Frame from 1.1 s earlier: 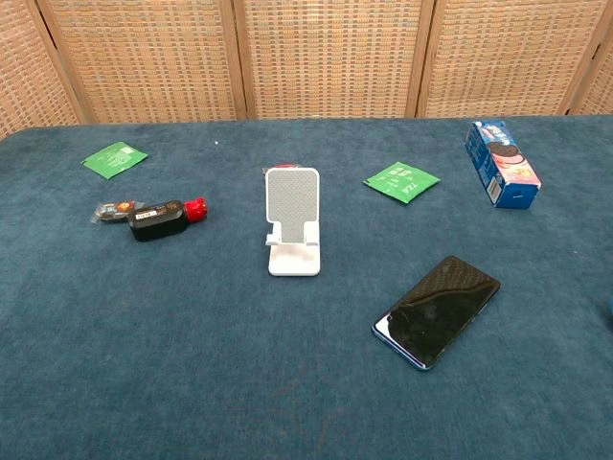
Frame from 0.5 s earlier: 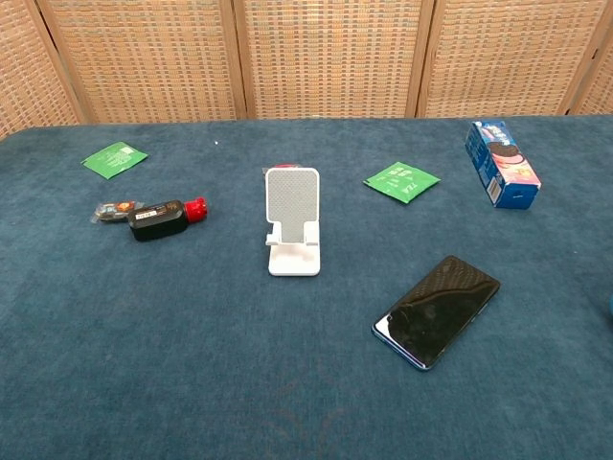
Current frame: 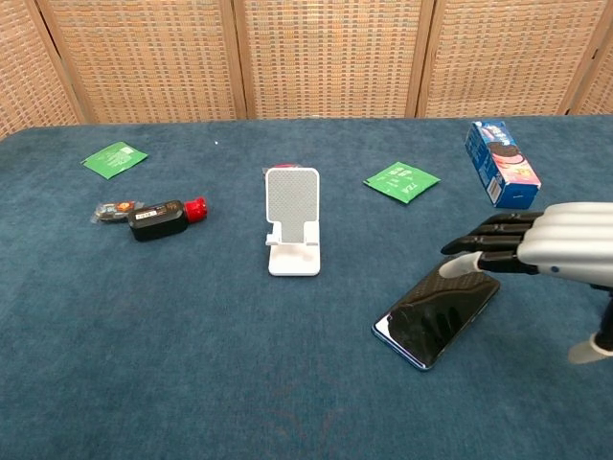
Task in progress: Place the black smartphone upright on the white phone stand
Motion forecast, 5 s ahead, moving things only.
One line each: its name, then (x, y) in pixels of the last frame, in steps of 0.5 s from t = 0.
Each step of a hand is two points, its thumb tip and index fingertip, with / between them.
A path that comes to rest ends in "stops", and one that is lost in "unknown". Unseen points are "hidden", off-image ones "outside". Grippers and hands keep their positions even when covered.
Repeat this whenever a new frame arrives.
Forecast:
black smartphone: (437, 310) (438, 311) (443, 316) (443, 312) (410, 212) (348, 151) (309, 148) (307, 166) (305, 177) (310, 174) (299, 181)
silver five-fingered robot hand: (574, 356)/(443, 272) (513, 349)/(403, 282) (494, 357)/(396, 301) (474, 343)/(391, 293) (448, 241)/(353, 204) (385, 174)/(290, 167) (340, 178)/(255, 191) (336, 195)/(257, 210) (334, 206)/(257, 222) (339, 203)/(262, 219) (342, 201)/(225, 210)

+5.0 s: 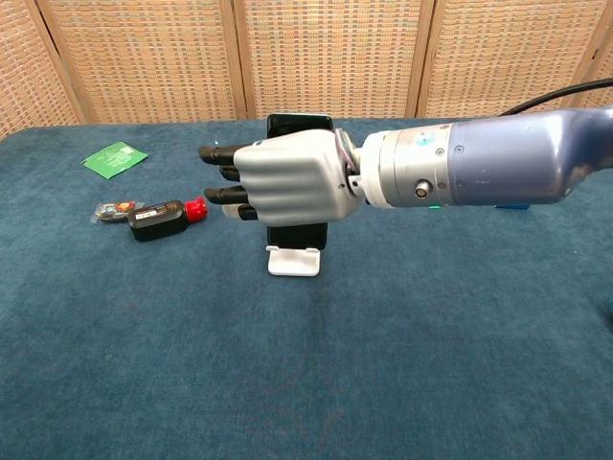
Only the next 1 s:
silver five-fingered robot hand: (342, 201)/(225, 210) (385, 103)/(258, 91) (611, 81)/(528, 38)

